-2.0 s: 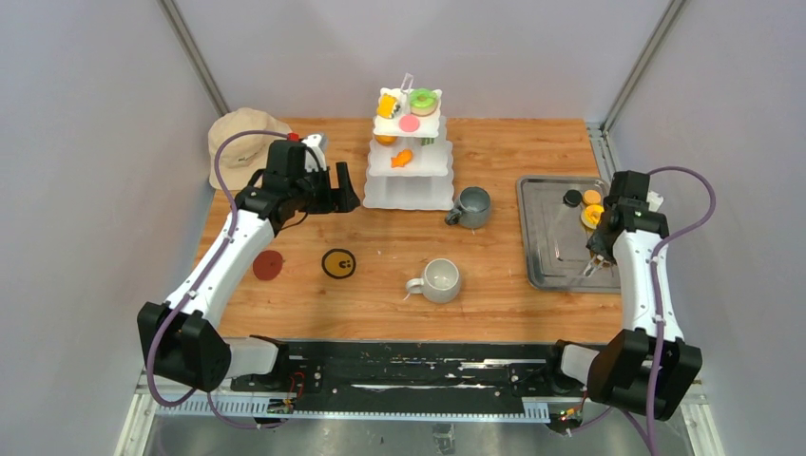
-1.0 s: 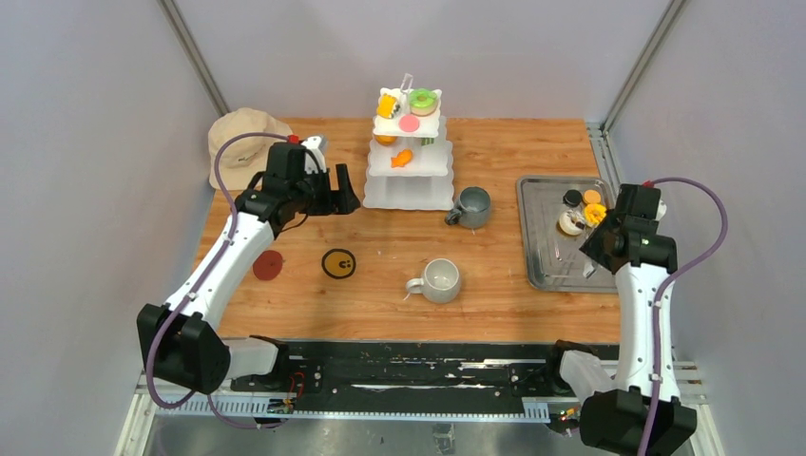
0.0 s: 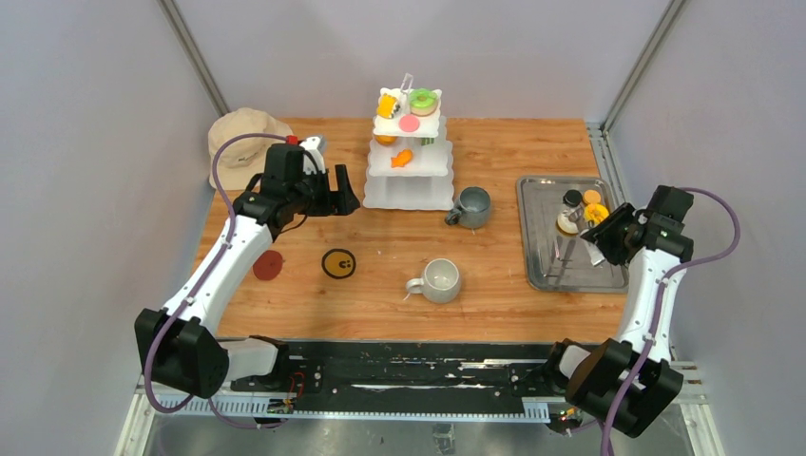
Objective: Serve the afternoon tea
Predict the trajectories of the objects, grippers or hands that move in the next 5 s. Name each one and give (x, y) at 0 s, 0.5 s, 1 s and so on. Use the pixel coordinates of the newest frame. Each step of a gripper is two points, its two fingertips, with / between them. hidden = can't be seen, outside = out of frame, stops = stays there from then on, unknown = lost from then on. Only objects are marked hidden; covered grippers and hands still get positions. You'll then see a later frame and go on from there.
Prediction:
metal tongs: (591, 236) (591, 236) (590, 236) (587, 237) (587, 236) (588, 221) (524, 196) (481, 184) (467, 170) (462, 166) (509, 187)
white chocolate-drizzled donut: (568, 223) (568, 223) (568, 223) (568, 223) (567, 220) (564, 191) (481, 166) (436, 163) (426, 154) stops
robot's left gripper: (328, 204)/(359, 203) (328, 204)/(359, 203) (328, 204)/(359, 203) (328, 204)/(359, 203) (328, 203)/(358, 202) (326, 202)/(357, 202) (320, 205)/(352, 203) (310, 202)/(343, 199) stops
robot's right gripper: (584, 236)/(593, 246) (586, 238)/(595, 248) (586, 235)/(596, 245) (583, 239)/(591, 250) (585, 239)/(591, 247) (585, 220)/(592, 227) (515, 190)/(523, 193) (478, 190)/(486, 191) (467, 175)/(476, 176) (454, 171)/(467, 174) (483, 162)/(493, 164)

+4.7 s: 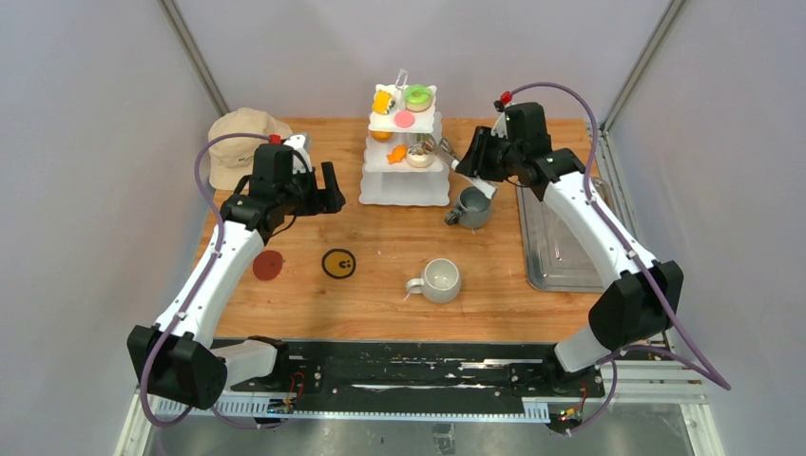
metal tongs: (461, 166) (549, 204) (592, 225) (604, 228) (607, 225) (606, 225) (602, 226) (602, 221) (575, 205) (536, 186) (490, 168)
yellow fruit tart: hidden hidden (593, 215) (593, 215) (594, 215) (594, 215) (594, 214) (590, 210) (550, 187) (501, 163) (458, 154)
robot's right gripper: (457, 169)/(469, 171) (544, 181)/(553, 184) (591, 233)/(604, 240) (605, 229)/(617, 238) (604, 220)/(613, 230) (607, 226)/(615, 235) (601, 228)/(608, 237) (603, 224)/(609, 232) (597, 214)/(603, 221) (529, 189)/(536, 194) (483, 168)/(491, 172)

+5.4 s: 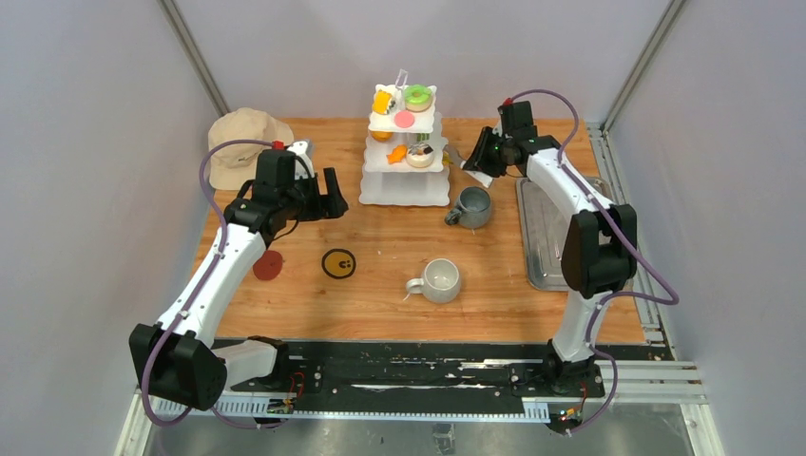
metal tongs: (466, 165) (453, 164) (528, 179) (590, 194) (592, 210) (577, 211) (571, 214) (578, 203) (571, 195) (516, 194) (432, 209)
black sandwich cookie: hidden hidden hidden (572, 198) (572, 198) (570, 198) (568, 198) (570, 192) (559, 178) (497, 173) (403, 195)
robot's right gripper: (464, 168)/(471, 171) (451, 166)/(461, 170) (468, 163)/(477, 166) (595, 199)/(606, 209) (588, 212)/(599, 222) (571, 211)/(585, 218) (568, 213)/(579, 217) (573, 207)/(585, 211) (570, 197)/(583, 201) (509, 193)/(521, 192) (432, 214)/(442, 210)

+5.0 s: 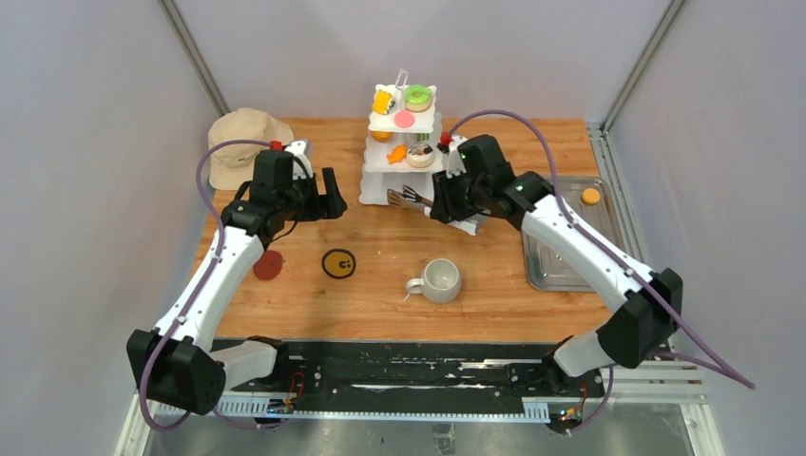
metal tongs: (432, 209) (414, 206) (409, 194) (407, 190) (402, 193) (410, 200) (464, 209) (542, 209) (585, 214) stops
black sandwich cookie: (403, 195) (394, 192) (397, 180) hidden hidden hidden hidden hidden hidden hidden hidden
robot's right gripper: (433, 214)/(443, 210) (412, 210)/(423, 207) (405, 193)/(415, 192) (400, 192)/(411, 191) (394, 193)/(408, 191) (404, 199)/(413, 198) (448, 219)/(456, 218) (567, 204)/(575, 207) (577, 221)/(587, 225) (576, 219)/(589, 225) (578, 212)/(592, 219)

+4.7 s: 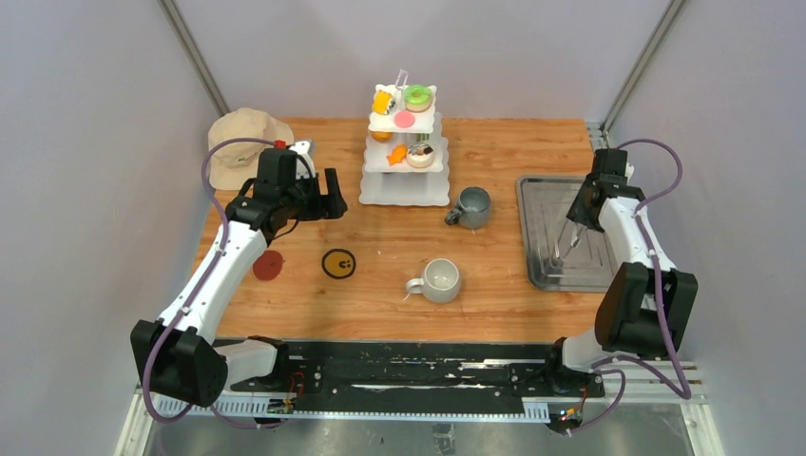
metal tongs: (586, 217) (587, 213) (587, 211) (585, 211) (567, 200) (504, 203) (442, 212) (430, 208) (428, 207) (428, 215) (427, 223)
round orange biscuit: hidden hidden hidden (581, 199) (557, 180) (483, 182) (415, 196) stops
robot's right gripper: (577, 220)/(590, 225) (578, 212)/(591, 218) (581, 213)/(593, 219) (585, 208)/(597, 214) (580, 209)/(592, 215) (489, 200)/(500, 199) (442, 212)/(453, 210) (428, 209)/(439, 207) (426, 207)/(440, 206) (431, 197)/(437, 197) (432, 220)/(443, 219)

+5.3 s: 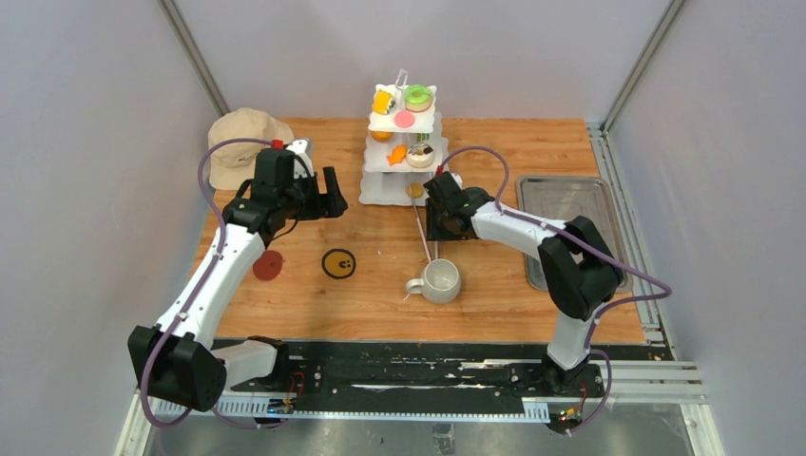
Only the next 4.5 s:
metal tongs: (427, 229) (424, 230) (421, 229) (396, 229) (382, 224) (406, 217) (492, 239) (499, 270) (492, 278) (490, 281)
robot's left gripper: (314, 207)/(346, 204) (314, 207)/(346, 205) (314, 207)/(346, 205) (313, 207)/(345, 204) (309, 204)/(342, 202) (299, 186)/(334, 184) (308, 188)/(341, 185) (331, 196)/(363, 197) (333, 200)/(366, 202) (371, 217)/(403, 226)
robot's right gripper: (429, 237)/(440, 236) (429, 233)/(433, 233) (431, 232)/(431, 232) (410, 238)/(410, 238) (382, 237)/(382, 236) (426, 221)/(426, 221) (518, 246)/(519, 246) (513, 277)/(514, 277) (490, 284)/(498, 285) (509, 236)/(525, 240)

